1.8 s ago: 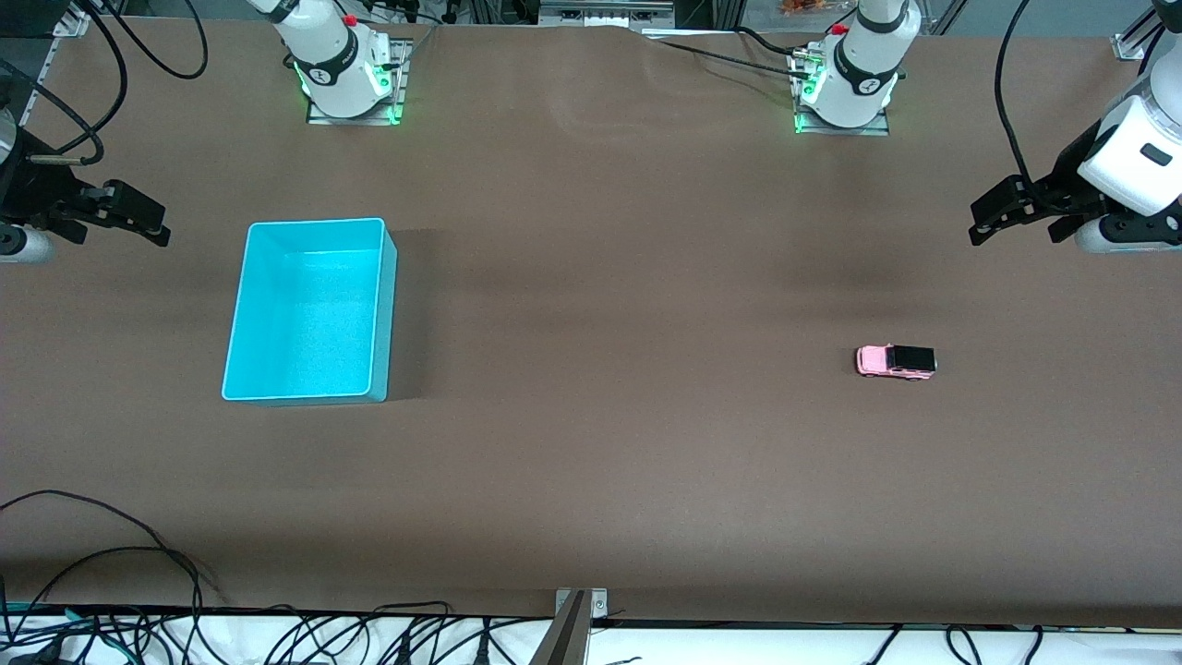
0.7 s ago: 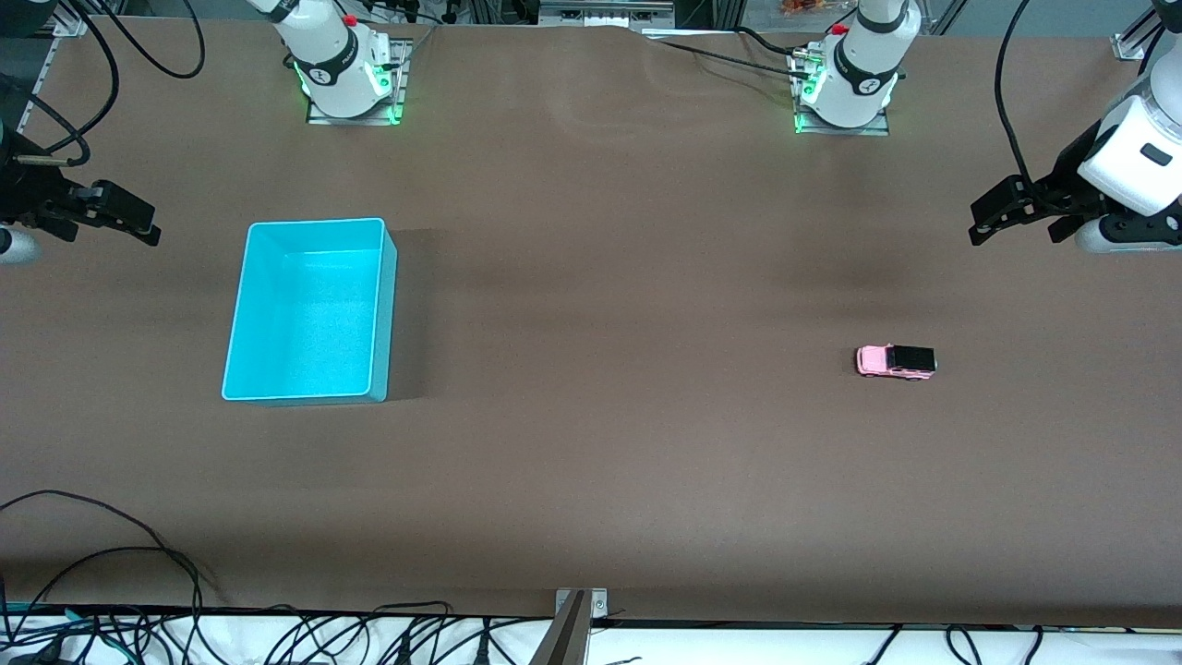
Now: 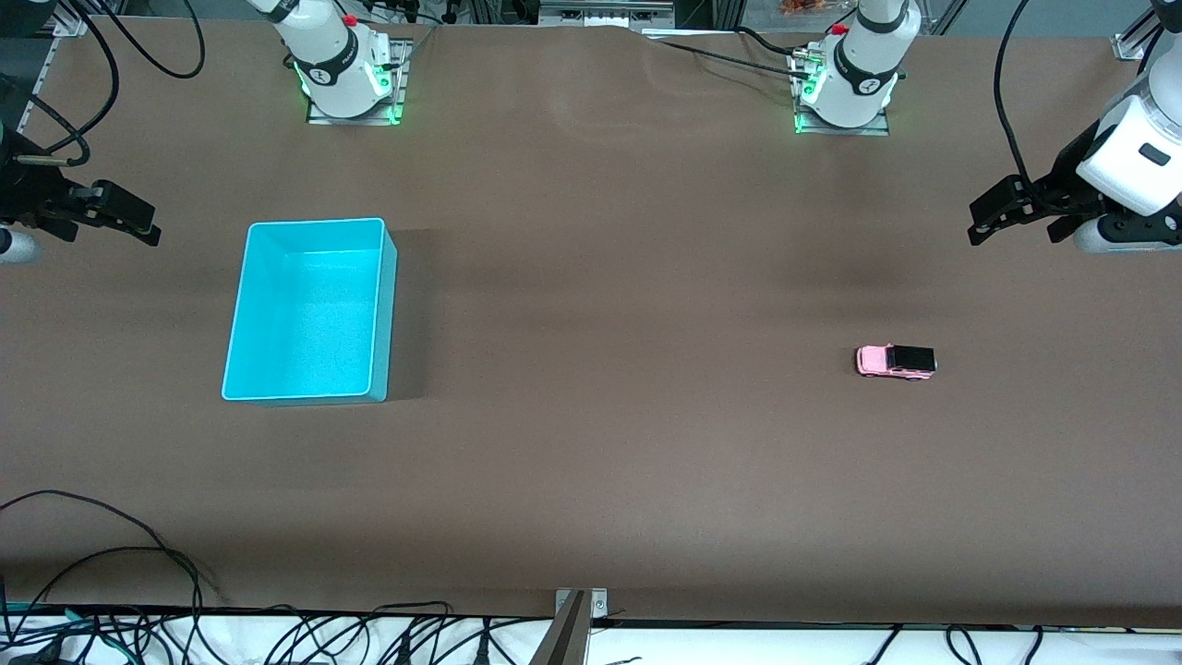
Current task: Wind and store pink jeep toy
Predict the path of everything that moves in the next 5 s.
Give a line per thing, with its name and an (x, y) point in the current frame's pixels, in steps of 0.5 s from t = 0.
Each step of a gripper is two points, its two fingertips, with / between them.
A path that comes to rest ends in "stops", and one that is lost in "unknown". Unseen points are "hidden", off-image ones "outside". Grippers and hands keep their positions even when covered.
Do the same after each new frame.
pink toy jeep: (896, 362) (896, 362) (896, 362) (896, 362) (896, 362) (896, 362) (896, 362) (896, 362) (896, 362) (894, 362) (932, 361)
robot's left gripper: (974, 237)/(1047, 235) (969, 242)/(1041, 240) (942, 273)/(1011, 271) (917, 278)/(987, 286) (939, 289)/(988, 329) (938, 331)/(955, 383) (919, 342)/(926, 391) (900, 339)/(907, 386) (899, 352)/(901, 377) (895, 352)/(897, 377) (929, 350)/(934, 375)

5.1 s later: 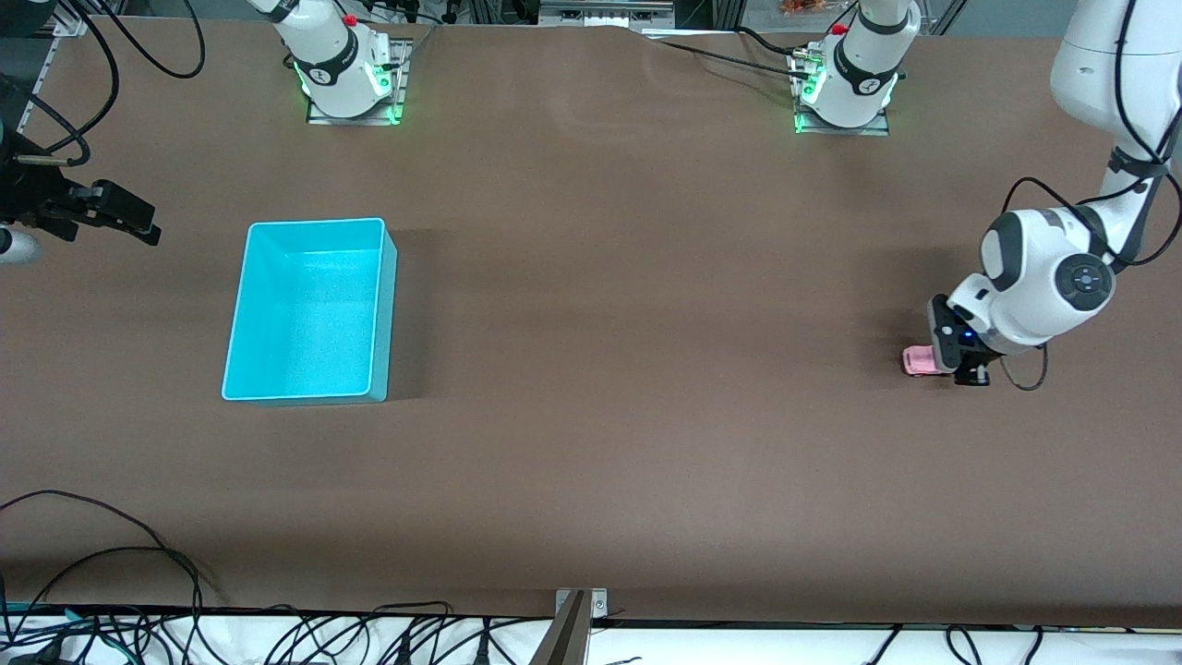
pink toy jeep: (942, 360) (994, 355) (1026, 347) (1028, 346) (998, 345) (917, 344) (795, 342) (652, 340) (509, 335) (427, 331) (427, 331)
robot's left gripper: (944, 349)/(949, 374) (1004, 345)/(1008, 369) (1035, 336)/(1040, 360) (1040, 331)/(1047, 362) (1070, 334)/(1077, 385) (1050, 345)/(1060, 401) (1045, 323)/(1073, 379) (1030, 307)/(1075, 354) (1025, 319)/(1086, 352) (1032, 333)/(1095, 351) (1030, 337)/(1096, 346)
robot's right gripper: (78, 234)/(153, 238) (79, 234)/(155, 238) (79, 234)/(154, 238) (79, 234)/(155, 238) (80, 234)/(156, 238) (81, 234)/(156, 238) (81, 234)/(156, 238) (78, 231)/(154, 234) (75, 208)/(152, 211) (75, 210)/(153, 213) (126, 225)/(202, 213)

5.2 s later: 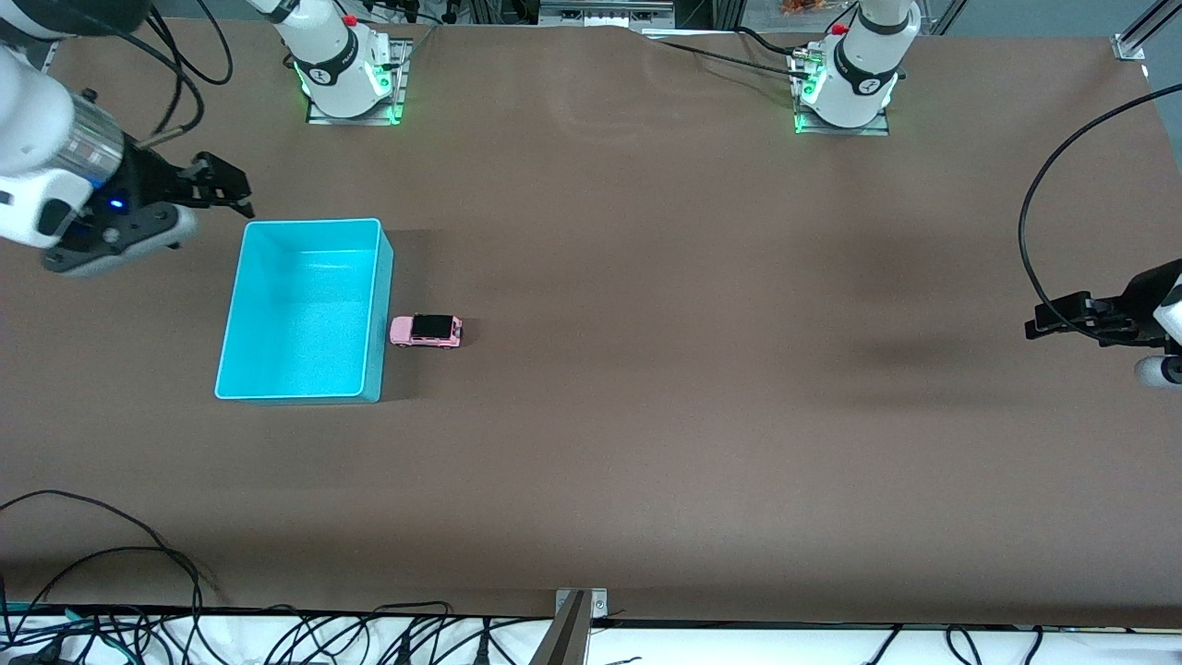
pink toy jeep: (427, 331) (427, 331) (427, 331) (427, 331) (427, 331) (427, 331) (419, 329) (379, 306) (337, 292) (304, 279) (309, 273)
robot's left gripper: (1030, 330)/(1097, 337) (1000, 312)/(1071, 317) (984, 291)/(1057, 295) (975, 275)/(1047, 280) stops
robot's right gripper: (179, 241)/(247, 213) (292, 309)/(323, 254) (361, 339)/(375, 286) (394, 341)/(405, 292) (419, 350)/(428, 303) (426, 344)/(431, 318) (421, 345)/(428, 318) (355, 316)/(360, 285) (277, 302)/(275, 271) (306, 289)/(305, 261) (314, 275)/(313, 250)

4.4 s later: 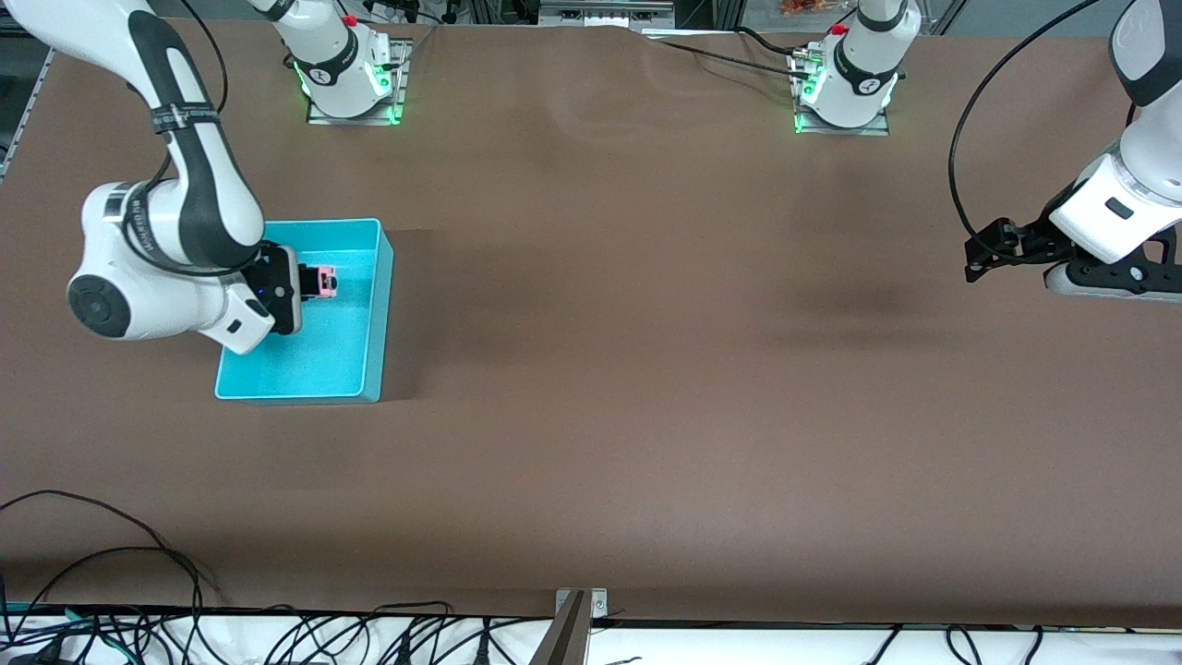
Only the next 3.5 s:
pink toy jeep: (303, 281) (308, 274) (313, 268) stops
robot's right gripper: (301, 295)/(300, 267) (313, 276)/(312, 250) (314, 284)/(313, 243) (259, 310)/(270, 256) (143, 303)/(199, 264) (65, 271)/(136, 267) (48, 173)/(123, 175) (49, 204)/(123, 205)

